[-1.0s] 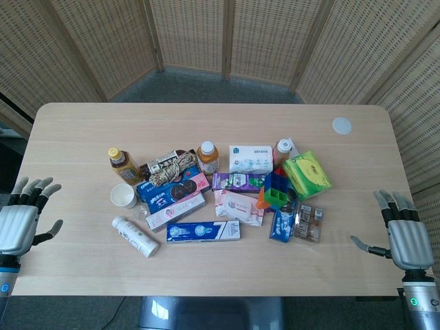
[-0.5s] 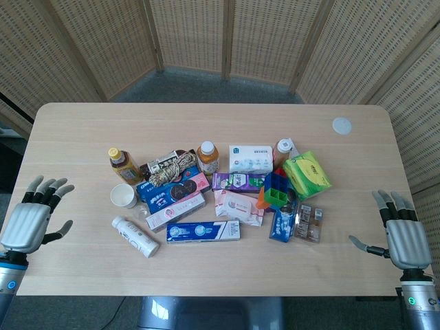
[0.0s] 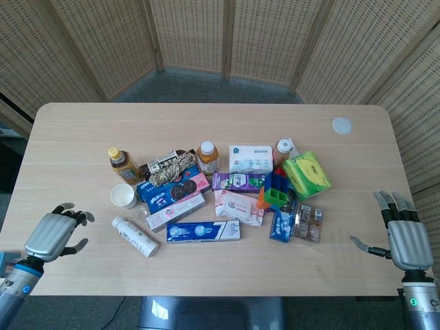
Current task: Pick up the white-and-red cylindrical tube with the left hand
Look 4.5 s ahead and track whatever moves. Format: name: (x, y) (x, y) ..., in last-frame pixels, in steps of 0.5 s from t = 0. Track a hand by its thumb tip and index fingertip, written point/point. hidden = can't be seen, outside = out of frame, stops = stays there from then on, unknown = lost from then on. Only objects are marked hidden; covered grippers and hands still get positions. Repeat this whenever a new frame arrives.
white-and-red cylindrical tube: (135, 237) (135, 237) (135, 237) (138, 237) (139, 243) (141, 246) (143, 249) (144, 246) (133, 218) (122, 192)
left robot hand: (87, 239)/(93, 220) (101, 245)/(108, 228) (118, 246)/(126, 228) (128, 247)/(136, 228) (131, 250)/(139, 232) (134, 254)/(141, 236) (137, 257)/(144, 240) (139, 254)/(145, 237) (129, 226)/(131, 208) (116, 202)/(118, 182)
right robot hand: (351, 237)/(375, 192) (355, 239)/(381, 194) (359, 239)/(386, 194) (363, 239)/(390, 195) (364, 239)/(393, 195) (364, 240)/(393, 195) (365, 240)/(394, 195) (366, 240)/(395, 196) (362, 240)/(391, 196) (358, 241)/(386, 196)

